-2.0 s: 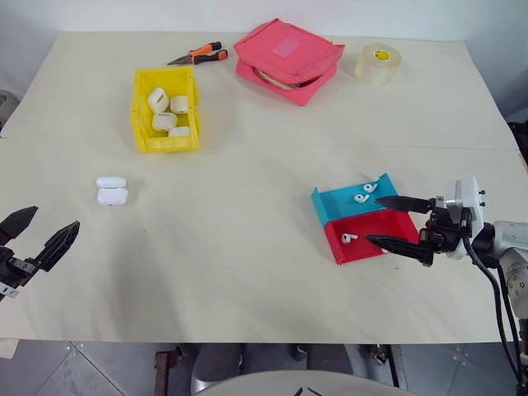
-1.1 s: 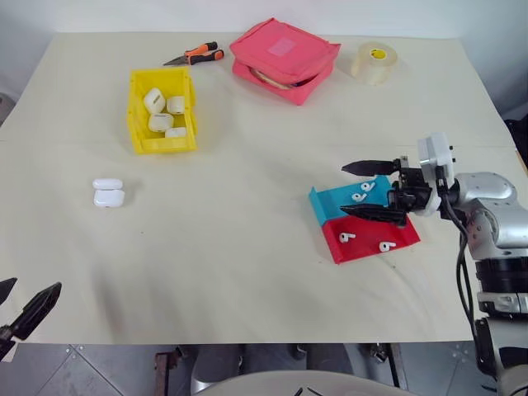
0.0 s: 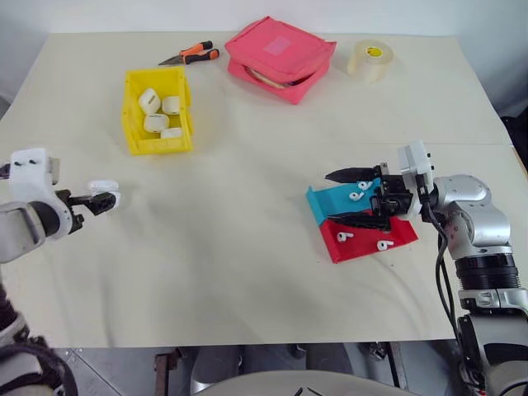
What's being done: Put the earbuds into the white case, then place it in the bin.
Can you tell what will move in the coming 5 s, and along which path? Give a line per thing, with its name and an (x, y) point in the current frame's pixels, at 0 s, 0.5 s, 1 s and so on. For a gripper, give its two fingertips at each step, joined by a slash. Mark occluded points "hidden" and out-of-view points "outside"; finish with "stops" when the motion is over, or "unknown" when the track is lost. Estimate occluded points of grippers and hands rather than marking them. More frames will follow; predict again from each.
white earbud charging case: (104, 194) (104, 194) (106, 194) (140, 171) (183, 142) (283, 148) (321, 144) (334, 194) (312, 226) (307, 233) (309, 240)
white earbud: (384, 245) (384, 245) (385, 245) (387, 246) (390, 247) hidden (392, 248) (394, 249) stops
white earbud: (356, 196) (356, 196) (357, 196) (360, 197) (362, 197) (361, 197) (365, 198) (367, 199) stops
white earbud: (365, 185) (365, 185) (365, 186) (368, 186) (371, 187) (370, 186) (374, 187) (376, 189) stops
red and blue tray: (362, 217) (362, 217) (363, 217) (365, 218) (367, 218) (366, 218) (370, 219) (372, 220) stops
left gripper: (106, 198)/(116, 198) (114, 200)/(125, 206) (117, 197)/(127, 202) (146, 170)/(161, 184) (180, 137)/(203, 163) (281, 136)/(296, 174) (321, 137)/(333, 170) (333, 185)/(343, 219) (310, 216)/(323, 248) (305, 222)/(319, 255) (307, 228)/(322, 262)
right gripper: (325, 177)/(327, 217) (325, 181)/(326, 222) (325, 180)/(326, 219) (334, 180)/(332, 220) (344, 181)/(341, 222) (366, 193)/(353, 235) (379, 210)/(363, 251) (388, 215)/(368, 253) (412, 225)/(388, 258) (424, 241)/(401, 268) (412, 243)/(396, 272)

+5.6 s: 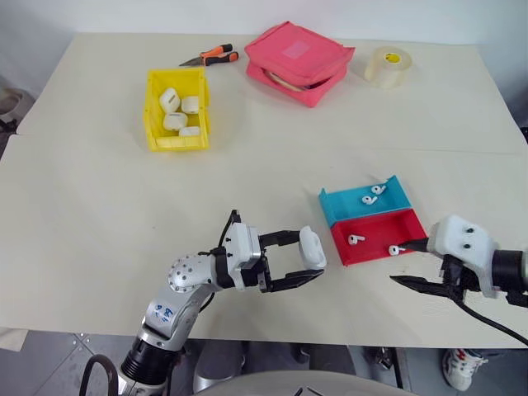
white earbud charging case: (312, 248) (314, 249) (315, 250) (315, 250) (315, 249) (315, 248) (316, 246) (308, 237) (301, 231) (302, 224) (303, 220)
white earbud: (397, 250) (397, 250) (397, 250) (397, 250) (397, 249) (394, 243) (369, 225) (318, 218) (309, 212) (305, 206) (298, 203)
left gripper: (309, 235)/(324, 271) (311, 235)/(326, 271) (312, 236)/(328, 271) (313, 236)/(328, 271) (313, 235)/(328, 270) (313, 235)/(328, 270) (313, 232)/(327, 268) (308, 222)/(317, 263) (300, 217)/(310, 257) (301, 212)/(312, 250) (301, 209)/(313, 246)
right gripper: (398, 246)/(389, 277) (396, 244)/(392, 270) (391, 243)/(390, 261) (388, 242)/(389, 255) (389, 242)/(390, 254) (386, 237)/(386, 248) (364, 218)/(361, 230) (316, 211)/(310, 222) (308, 204)/(301, 215) (303, 197)/(297, 209) (295, 194)/(289, 206)

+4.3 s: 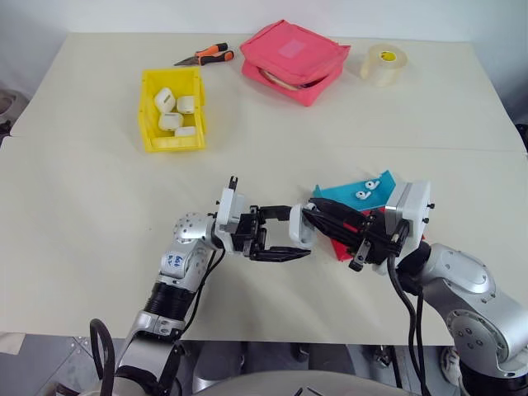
white earbud charging case: (302, 226) (303, 221) (303, 221) (301, 224) (308, 225) (316, 224) (308, 213) (303, 197) (293, 180) (285, 167) (287, 175)
white earbud: (309, 208) (298, 203) (304, 205) (302, 204) (311, 210) (323, 215) (314, 203) (309, 187) (297, 172) (288, 159) (289, 167)
left gripper: (301, 213)/(311, 252) (301, 210)/(312, 247) (302, 208)/(313, 245) (300, 210)/(314, 248) (307, 212)/(318, 250) (315, 212)/(324, 250) (306, 200)/(320, 237) (300, 186)/(316, 221) (289, 171)/(307, 203) (280, 158)/(299, 188) (281, 165)/(303, 196)
right gripper: (309, 200)/(302, 210) (295, 194)/(289, 206) (302, 197)/(296, 209) (300, 196)/(294, 208) (311, 203)/(304, 214) (325, 210)/(318, 221) (318, 196)/(307, 216) (334, 194)/(319, 219) (405, 219)/(380, 246) (456, 223)/(423, 254) (384, 175)/(370, 199)

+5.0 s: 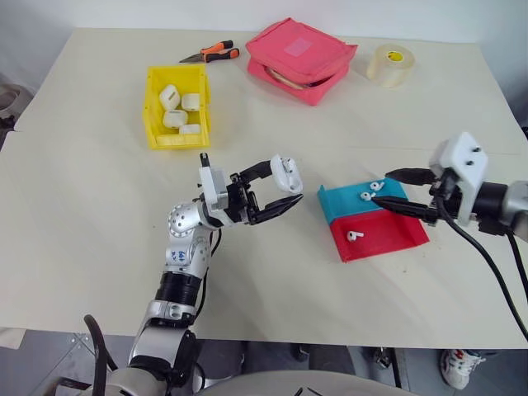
white earbud charging case: (287, 175) (288, 174) (288, 175) (289, 175) (289, 176) (287, 190) (296, 183) (296, 178) (294, 179) (292, 181) (292, 183)
white earbud: (289, 167) (290, 166) (290, 166) (290, 167) (290, 167) (288, 181) (298, 173) (300, 170) (299, 170) (298, 172) (297, 174)
white earbud: (367, 196) (363, 194) (362, 194) (362, 194) (361, 193) (342, 176) (312, 170) (301, 177) (297, 182) (296, 185) (298, 186)
left gripper: (281, 165)/(303, 196) (282, 165)/(304, 194) (282, 166)/(305, 194) (283, 166)/(306, 194) (283, 167)/(307, 195) (282, 179)/(302, 211) (292, 171)/(308, 205) (293, 167)/(308, 202) (292, 168)/(307, 202) (290, 172)/(305, 205) (290, 173)/(305, 206)
right gripper: (384, 175)/(370, 199) (372, 181)/(365, 197) (366, 184)/(361, 197) (360, 187)/(356, 198) (356, 189)/(353, 198) (338, 170)/(335, 181) (312, 164)/(306, 174) (301, 171)/(295, 180) (297, 176)/(291, 185) (296, 178)/(290, 188) (297, 181)/(291, 191)

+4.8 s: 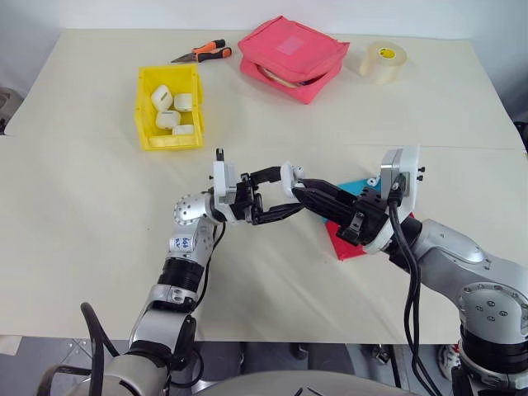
white earbud charging case: (293, 181) (291, 185) (290, 189) (291, 173) (285, 166) (283, 172) (286, 176) (289, 178) (287, 176) stops
white earbud: (298, 172) (296, 176) (294, 180) (295, 164) (288, 158) (286, 163) (289, 167) (291, 169) (289, 167) stops
white earbud: (299, 186) (297, 188) (295, 190) (300, 197) (309, 202) (328, 199) (349, 194) (346, 197) stops
left gripper: (290, 172)/(305, 205) (289, 175)/(304, 208) (287, 179)/(303, 210) (287, 163)/(305, 196) (281, 157)/(300, 189) (279, 163)/(297, 194) (282, 166)/(301, 197) (284, 167)/(304, 199) (282, 166)/(303, 197) stops
right gripper: (298, 180)/(292, 190) (296, 182)/(290, 192) (295, 185)/(289, 194) (300, 196)/(294, 201) (310, 203)/(304, 209) (330, 200)/(324, 205) (349, 194)/(345, 199) (348, 193)/(341, 202) (349, 190)/(343, 203) (350, 186)/(346, 204) (347, 184)/(343, 204)

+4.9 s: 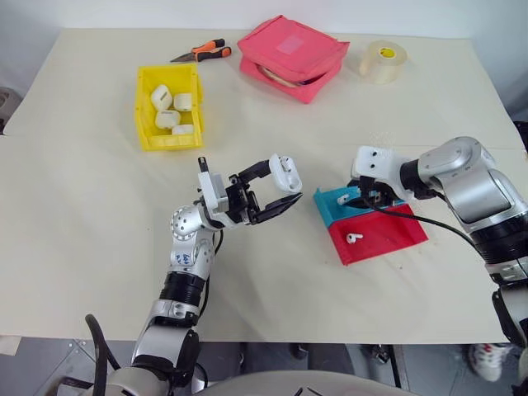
white earbud: hidden hidden hidden (374, 183) (374, 183) (373, 183) (372, 182) (372, 181) (373, 180) (369, 175) (355, 165)
right gripper: (346, 185)/(342, 205) (351, 180)/(346, 200) (355, 176)/(350, 196) (379, 170)/(374, 198) (371, 172)/(365, 200) (364, 171)/(360, 196) (368, 166)/(366, 190) (373, 168)/(374, 186) (372, 174)/(373, 184) (368, 169)/(368, 179) (353, 158)/(350, 171)

